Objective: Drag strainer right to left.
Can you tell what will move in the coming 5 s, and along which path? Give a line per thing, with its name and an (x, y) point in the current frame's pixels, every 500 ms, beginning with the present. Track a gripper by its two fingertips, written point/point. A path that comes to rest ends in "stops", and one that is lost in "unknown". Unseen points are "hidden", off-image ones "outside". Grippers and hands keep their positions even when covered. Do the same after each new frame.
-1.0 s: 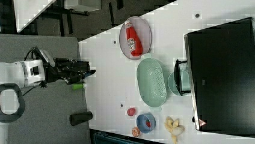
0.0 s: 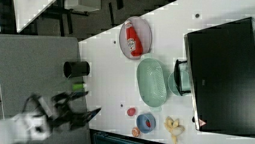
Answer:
green oval strainer: (152, 82) (152, 82) (152, 82) (149, 83) (146, 84) (142, 85) (133, 87) (123, 89) (118, 86) (113, 85) (108, 84)
black robot gripper: (101, 108)/(89, 92) (125, 98)/(117, 82) (149, 88)/(144, 72) (150, 89)/(146, 73) (147, 91)/(144, 76) (142, 93)/(140, 78) (133, 94)/(132, 80) (124, 95)/(123, 81) (117, 91)/(117, 78) (113, 91)/(112, 78) (108, 90)/(107, 78)

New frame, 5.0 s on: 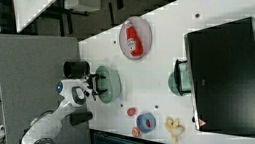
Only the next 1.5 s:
black robot gripper: (108, 90)/(107, 78) (107, 93)/(106, 81) (101, 88)/(98, 76) (98, 86)/(93, 73)

